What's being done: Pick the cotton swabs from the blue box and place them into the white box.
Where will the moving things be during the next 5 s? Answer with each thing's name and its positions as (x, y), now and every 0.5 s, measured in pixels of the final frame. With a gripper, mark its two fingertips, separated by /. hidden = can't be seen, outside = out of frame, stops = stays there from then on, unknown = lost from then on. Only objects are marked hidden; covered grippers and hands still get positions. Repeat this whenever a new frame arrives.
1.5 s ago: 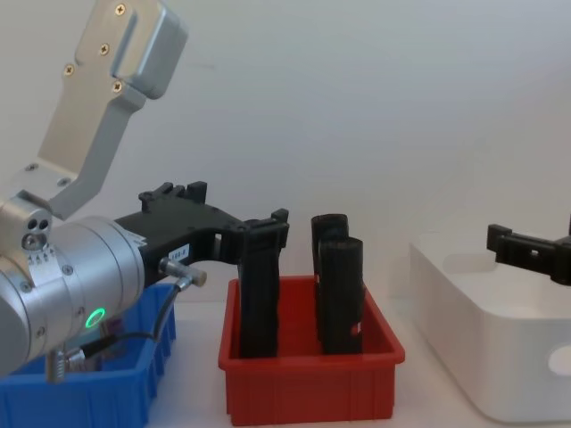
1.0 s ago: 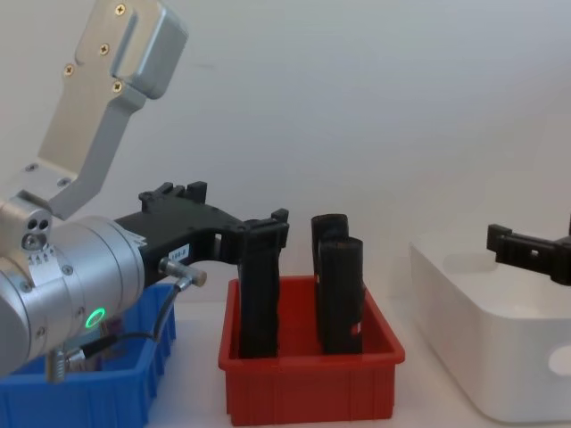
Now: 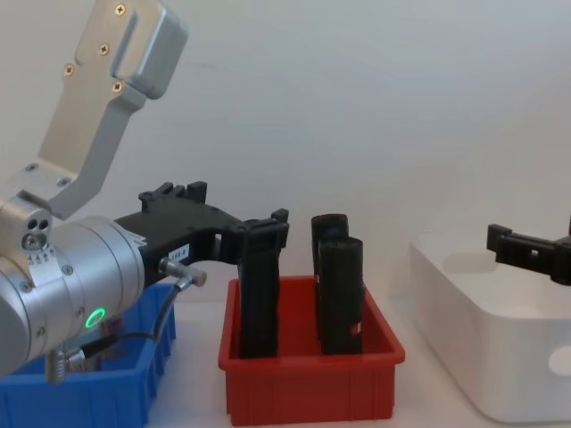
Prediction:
clear swab jar with light blue lid: (77, 355) (77, 355) (77, 355) (77, 355) (77, 355) (77, 355) (76, 355) (75, 355) (79, 354) (94, 311) (122, 255)
left gripper: (282, 218)/(199, 191) (268, 223)/(185, 197) (254, 228)/(170, 203) (233, 237)/(150, 214) (182, 264)/(106, 247) (132, 291)/(62, 280) (115, 307)/(57, 298) (107, 319)/(62, 312) (104, 325)/(74, 319) (121, 271)/(83, 266) (151, 217)/(108, 208)

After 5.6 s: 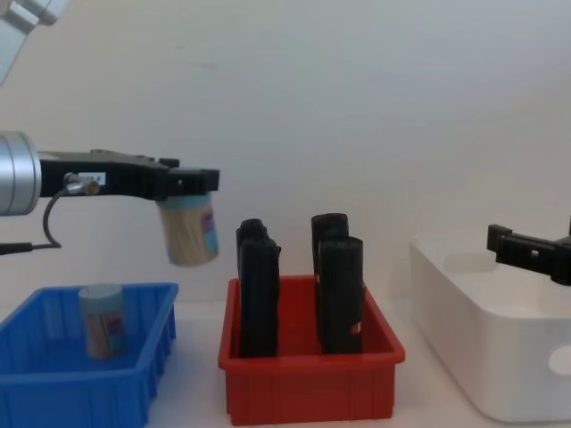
clear swab jar with light blue lid: (187, 217) (257, 195) (327, 180) (359, 171) (364, 169) (369, 168) stops
left gripper: (213, 180)/(173, 168) (281, 153)/(245, 142) (351, 135)/(318, 123) (383, 124)/(352, 113) (389, 122)/(358, 111) (394, 120)/(364, 110) stops
right gripper: (494, 237)/(569, 222) (494, 237)/(569, 222) (494, 237)/(569, 222) (477, 243)/(558, 224) (447, 233)/(523, 204) (418, 224)/(489, 185) (398, 217)/(465, 176) (372, 216)/(435, 175) (357, 209)/(418, 170) (352, 202)/(402, 175) (349, 199)/(399, 172)

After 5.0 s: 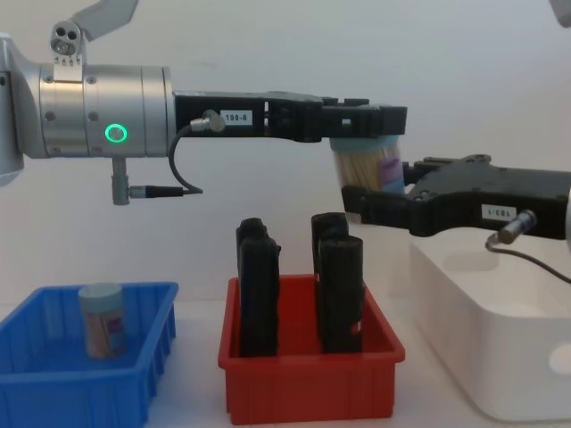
clear swab jar with light blue lid: (368, 165) (377, 160) (430, 153) (508, 156) (549, 193) (546, 236) (539, 248) (556, 352) (562, 358) stops
right gripper: (349, 199)/(399, 172) (357, 193)/(408, 169) (410, 185)/(461, 164) (485, 183)/(537, 168) (527, 216)/(567, 206) (525, 257)/(569, 247) (519, 268)/(566, 258) (509, 267)/(569, 253) (513, 242)/(569, 230) (515, 227)/(569, 216) (516, 220)/(569, 210)

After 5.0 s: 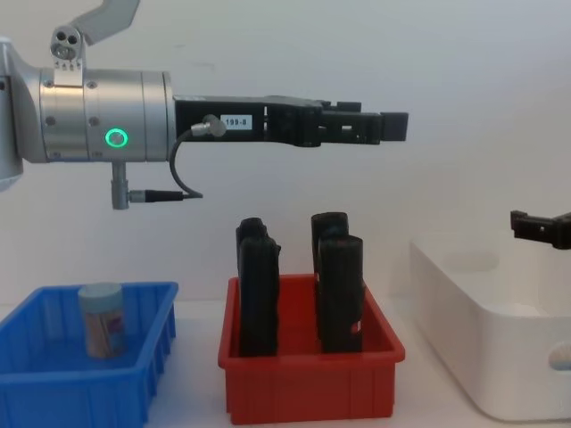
left gripper: (400, 127)/(354, 111) (387, 160)/(334, 139) (368, 185)/(308, 160) (346, 201)/(280, 173) (321, 213)/(247, 183) (295, 218)/(215, 188) (283, 218)/(200, 190) stops
right gripper: (516, 220)/(569, 210) (510, 230)/(569, 217) (501, 236)/(569, 221) (496, 237)/(569, 222) (494, 237)/(569, 222) (494, 237)/(569, 222) (494, 237)/(569, 222) (491, 242)/(569, 227) (486, 251)/(566, 235) (443, 263)/(515, 243) (388, 272)/(451, 249)

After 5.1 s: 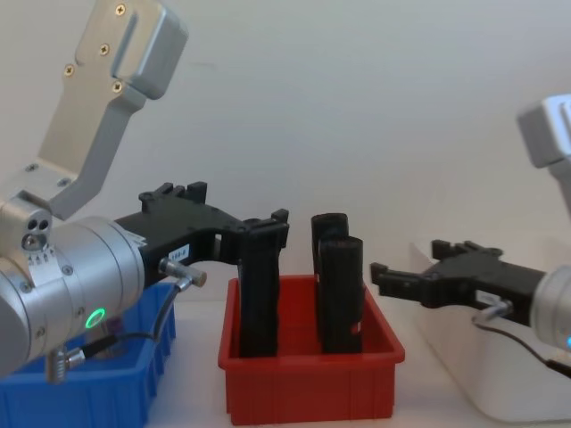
black roll of bags with red label: (341, 308) (339, 307) (338, 307) (337, 301) (344, 267) (369, 213) (420, 201) (471, 189) (516, 181) (535, 188) (540, 204)
right gripper: (377, 274)/(437, 250) (352, 275)/(407, 254) (327, 277)/(376, 259) (309, 272)/(353, 258) (319, 235)/(363, 223) (345, 176)/(390, 168) (396, 162)/(443, 155) (448, 149)/(496, 143) (493, 140)/(542, 134) (510, 146)/(561, 141) (511, 148)/(569, 143)

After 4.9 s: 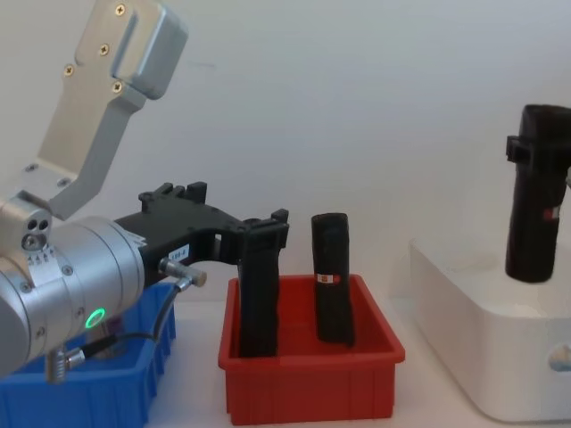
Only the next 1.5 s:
black roll of bags with red label: (539, 193) (543, 247) (548, 300) (551, 343)
right gripper: (512, 148)/(569, 143) (507, 149)/(569, 143) (503, 151)/(569, 143) (499, 152)/(569, 143)

